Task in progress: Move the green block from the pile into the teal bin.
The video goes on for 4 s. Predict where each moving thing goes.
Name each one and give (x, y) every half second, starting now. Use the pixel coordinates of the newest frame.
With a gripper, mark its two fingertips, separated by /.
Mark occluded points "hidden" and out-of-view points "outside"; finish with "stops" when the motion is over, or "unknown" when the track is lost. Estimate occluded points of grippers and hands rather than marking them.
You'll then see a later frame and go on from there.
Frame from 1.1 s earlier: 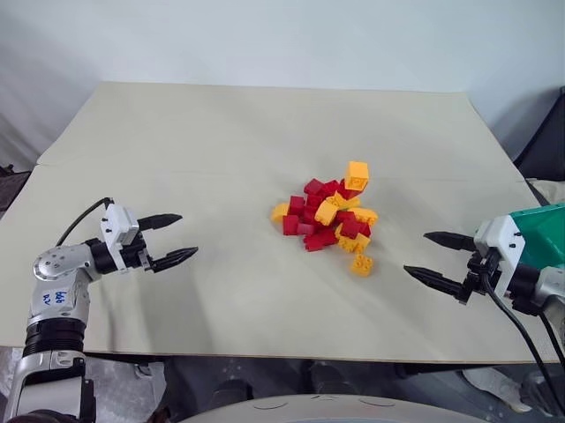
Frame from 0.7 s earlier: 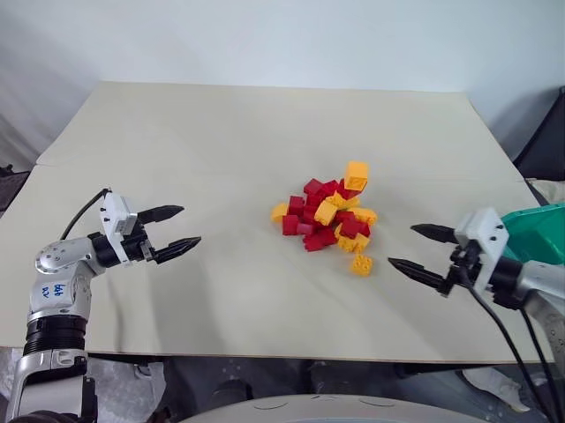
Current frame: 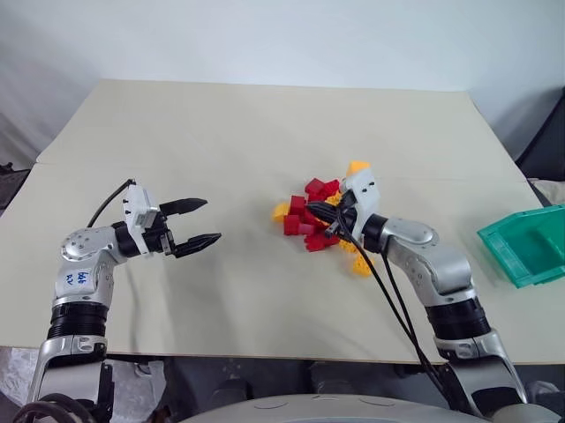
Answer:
green block: hidden hidden hidden hidden (343, 204) (342, 203) (347, 201) (365, 174) (516, 165)
yellow cube block: (358, 174) (361, 162) (357, 154) (360, 154) (363, 155) (363, 153) (369, 151) (369, 152) (373, 152)
yellow wedge block: (327, 211) (335, 202) (320, 203) (300, 212) (300, 209) (299, 208) (304, 207) (304, 209) (308, 210)
red cube block: (350, 228) (347, 232) (341, 239) (339, 271) (340, 271) (340, 270) (343, 271) stops
left gripper: (208, 202)/(222, 234) (213, 201)/(228, 234) (219, 202)/(234, 234) (218, 200)/(234, 232) (219, 197)/(234, 230) (219, 199)/(235, 231) (221, 206)/(237, 238) (235, 196)/(250, 230) (316, 188)/(328, 229)
right gripper: (305, 205)/(324, 234) (337, 188)/(343, 213) (330, 194)/(337, 219) (338, 195)/(346, 223) (414, 186)/(394, 209) (395, 181)/(372, 209) (338, 189)/(321, 212) (360, 169)/(349, 185) (506, 164)/(491, 174)

